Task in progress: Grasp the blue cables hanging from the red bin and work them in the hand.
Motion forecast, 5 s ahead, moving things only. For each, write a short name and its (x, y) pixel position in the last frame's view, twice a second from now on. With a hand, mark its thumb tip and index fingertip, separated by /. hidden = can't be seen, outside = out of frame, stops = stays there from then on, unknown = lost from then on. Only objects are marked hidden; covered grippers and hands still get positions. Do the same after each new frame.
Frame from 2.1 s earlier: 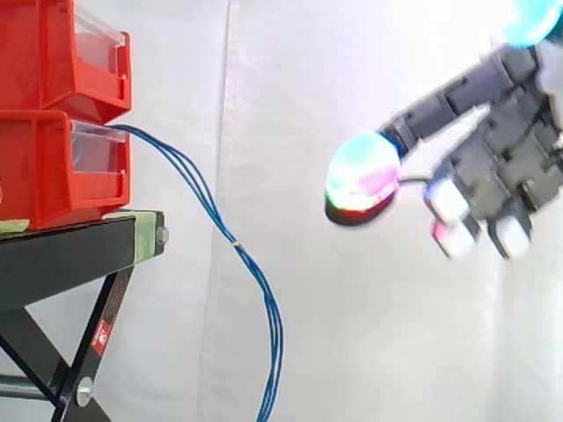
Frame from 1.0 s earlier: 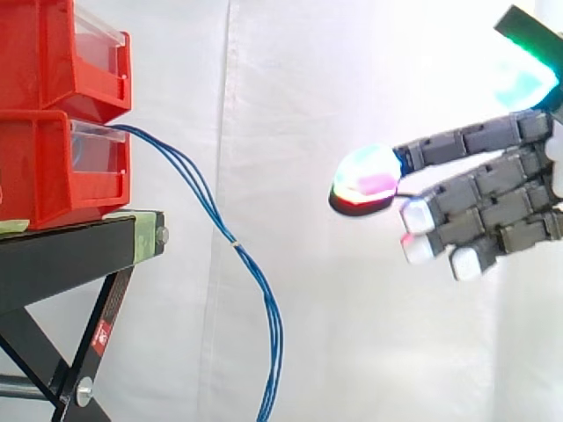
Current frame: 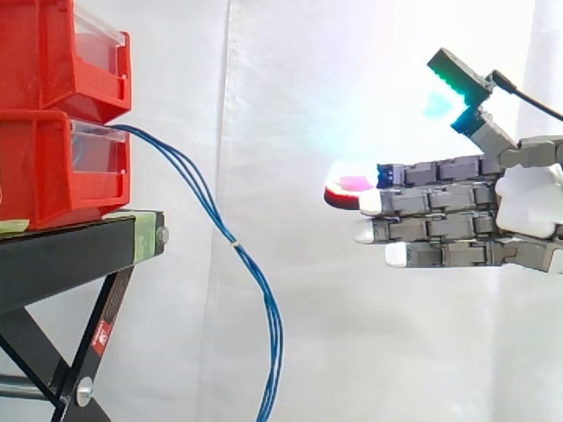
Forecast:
blue cable bundle: (241, 251) (241, 251) (241, 251) (241, 251) (241, 251) (241, 251) (228, 255) (216, 260) (220, 261) (234, 257) (248, 254)
five-fingered robot hand: (422, 83)/(336, 183) (396, 65)/(313, 172) (332, 60)/(259, 167) (296, 97)/(234, 198) (266, 120)/(204, 224) (235, 142)/(174, 250) (221, 149)/(159, 260) (208, 188)/(147, 296) (206, 205)/(145, 319) (212, 194)/(150, 321) (218, 184)/(154, 323)

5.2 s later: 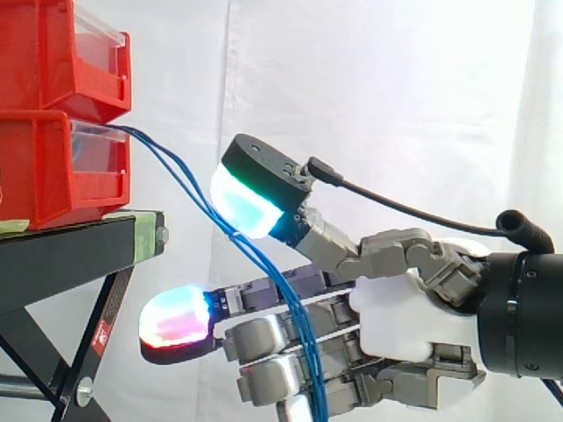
blue cable bundle: (253, 252) (284, 243) (307, 220) (318, 218) (319, 220) stops
five-fingered robot hand: (221, 179)/(156, 324) (238, 153)/(172, 301) (256, 120)/(197, 264) (266, 128)/(205, 273) (266, 133)/(207, 276) (266, 137)/(208, 279) (266, 141)/(209, 282) stops

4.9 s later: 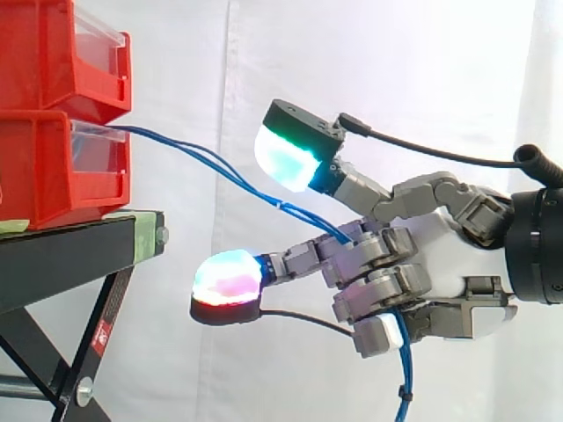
blue cable bundle: (321, 222) (321, 223) (315, 220) (315, 206) (338, 186) (368, 165) (387, 143) (380, 121) (374, 109) stops
five-fingered robot hand: (263, 142)/(208, 282) (263, 143)/(208, 277) (248, 134)/(196, 266) (223, 122)/(186, 245) (233, 118)/(215, 224) (264, 101)/(251, 196) (292, 83)/(281, 162) (296, 74)/(290, 130) (291, 63)/(288, 113) (287, 76)/(286, 113) (283, 82)/(284, 114)

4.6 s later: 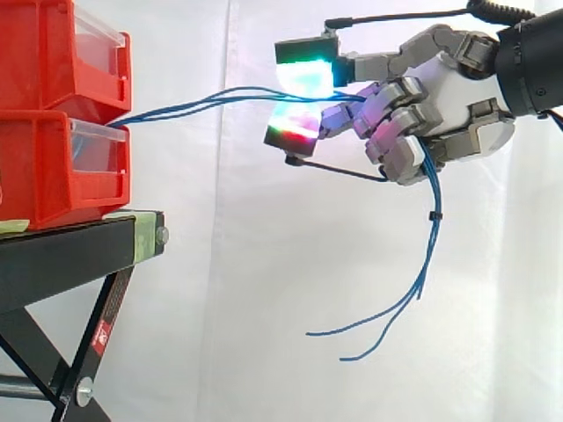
blue cable bundle: (372, 110) (369, 108) (368, 106) (367, 103) (364, 99) (357, 92) (350, 85) (346, 87) (344, 96) (344, 98) (348, 82)
five-fingered robot hand: (286, 80)/(286, 113) (282, 83)/(283, 114) (284, 82)/(284, 113) (286, 82)/(285, 111) (282, 79)/(280, 107) (271, 73)/(267, 101) (259, 66)/(254, 94) (252, 72)/(247, 102) (248, 86)/(244, 118) (245, 84)/(243, 120) (262, 40)/(260, 89)

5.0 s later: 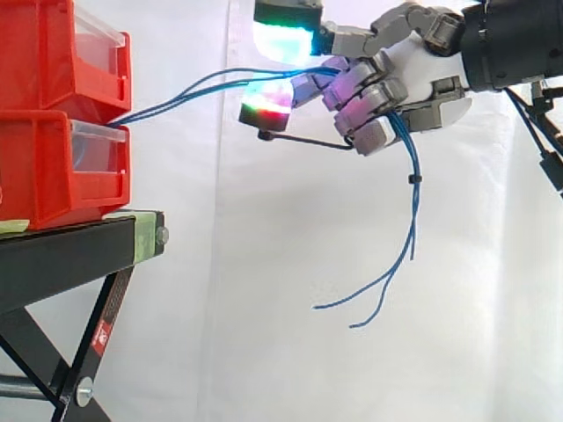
blue cable bundle: (348, 82) (355, 91) (341, 74) (331, 66) (330, 74) (329, 74) (328, 75) (330, 81) (332, 89) (333, 96) (333, 101)
five-fingered robot hand: (262, 40)/(260, 89) (276, 58)/(271, 110) (266, 39)/(261, 91) (258, 31)/(253, 83) (252, 39)/(249, 89) (251, 47)/(247, 91) (251, 55)/(246, 93) (252, 71)/(245, 98) (253, 90)/(245, 103) (256, 106)/(246, 106) (258, 116)/(246, 107)

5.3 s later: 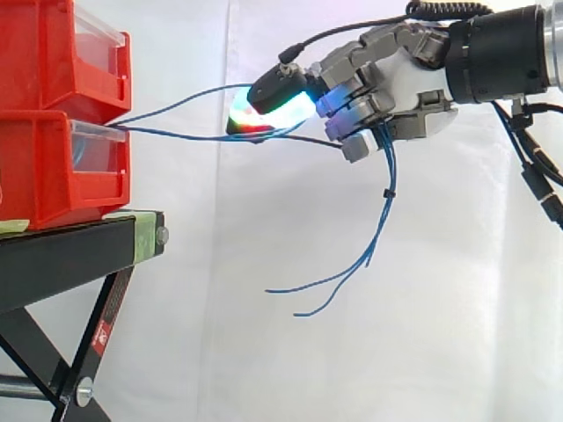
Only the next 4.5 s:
blue cable bundle: (333, 101) (334, 99) (330, 84) (328, 70) (332, 64) (334, 62) (335, 60) (335, 57) (335, 55) (327, 43)
five-fingered robot hand: (259, 116)/(245, 107) (256, 108)/(242, 102) (252, 92)/(238, 85) (249, 74)/(239, 71) (249, 56)/(244, 65) (250, 23)/(251, 63) (255, 15)/(257, 63) (260, 14)/(264, 64) (265, 14)/(270, 65) (261, 7)/(265, 55)

